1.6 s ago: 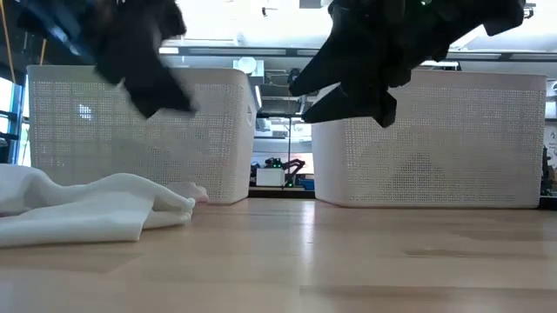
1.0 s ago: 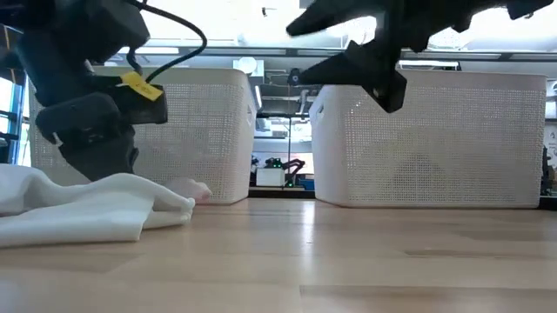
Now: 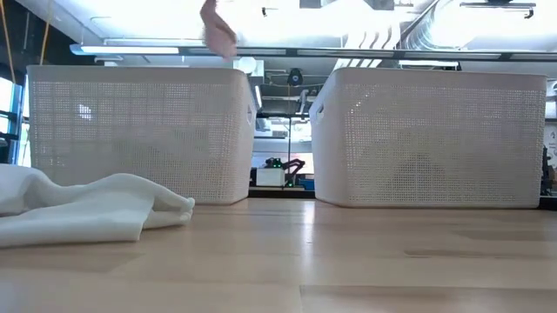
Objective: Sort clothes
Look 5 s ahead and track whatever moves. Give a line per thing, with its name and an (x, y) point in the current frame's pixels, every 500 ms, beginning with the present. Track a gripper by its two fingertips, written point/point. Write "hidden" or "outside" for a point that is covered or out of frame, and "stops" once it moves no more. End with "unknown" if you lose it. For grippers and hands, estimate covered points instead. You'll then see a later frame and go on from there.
pink sock: (218, 24) (183, 37) (162, 45) hidden hidden hidden hidden hidden hidden hidden hidden
white cloth: (52, 191) (52, 191) (52, 191) (52, 191) (52, 191) (55, 192) (57, 190) (59, 187) (60, 184) stops
robot's left gripper: outside (171, 12)/(171, 12) (162, 49)/(162, 49) (175, 54)/(182, 46) (75, 68)/(47, 45) (24, 224)/(9, 225) (64, 112)/(63, 112) outside (160, 2)/(165, 2) (162, 29)/(165, 25) (145, 36)/(140, 28)

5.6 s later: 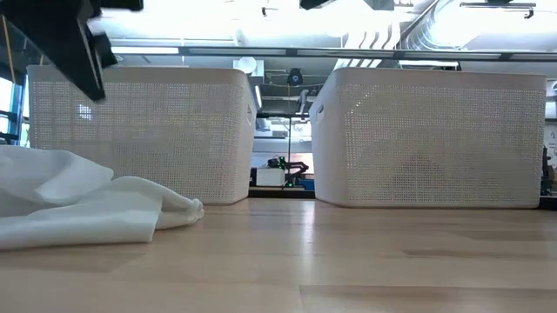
white cloth: (61, 183) (59, 199) (93, 148) (135, 79) (178, 10) (178, 70) hidden hidden hidden hidden hidden
off-white cloth: (96, 217) (96, 217) (96, 218) (97, 219) (97, 221) (97, 221) (97, 221) (97, 221) (97, 221) (124, 172) (157, 112)
robot's left gripper: (98, 98)/(91, 91) (82, 196)/(68, 199) (99, 153)/(99, 153) outside outside (180, 50)/(184, 50) (182, 65)/(188, 61) outside (133, 85)/(101, 65) (132, 239)/(62, 256) (131, 153)/(128, 153)
robot's right gripper: outside/(305, 8) outside/(304, 6) outside/(302, 4) outside/(296, 3) outside outside outside outside outside outside outside

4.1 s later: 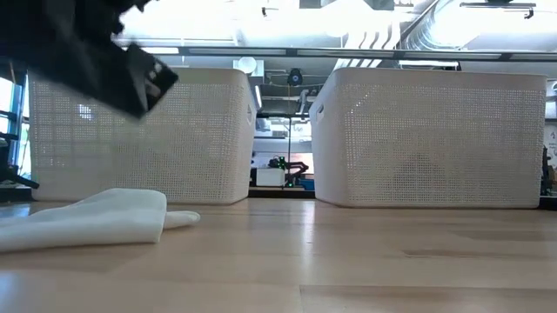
off-white cloth: (97, 221) (131, 160) (164, 100) (197, 39) hidden hidden hidden hidden hidden hidden hidden
robot's left gripper: (138, 113)/(97, 95) (127, 246)/(72, 262) (157, 93)/(157, 93) (202, 32)/(202, 32) (191, 96)/(195, 94) (197, 16)/(198, 9) outside outside outside outside outside
robot's right gripper: outside outside outside outside outside/(328, 10) (382, 49)/(401, 63) (371, 108)/(392, 110) outside outside outside outside

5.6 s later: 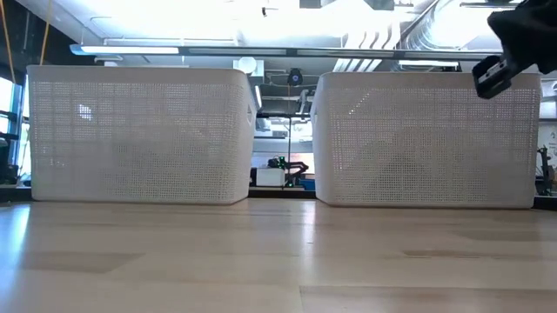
robot's left gripper: outside outside outside (238, 22)/(239, 6) outside outside outside (147, 40)/(141, 26) outside (106, 16)/outside (111, 54)/(86, 41)
robot's right gripper: (491, 20)/(491, 20) (449, 69)/(449, 69) stops

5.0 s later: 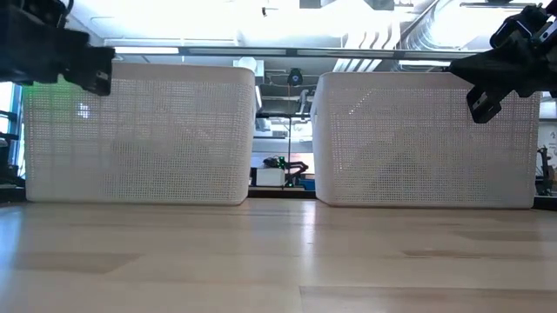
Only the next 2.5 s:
robot's left gripper: (111, 54)/(86, 41) (122, 62)/(103, 51) (118, 60)/(97, 49) stops

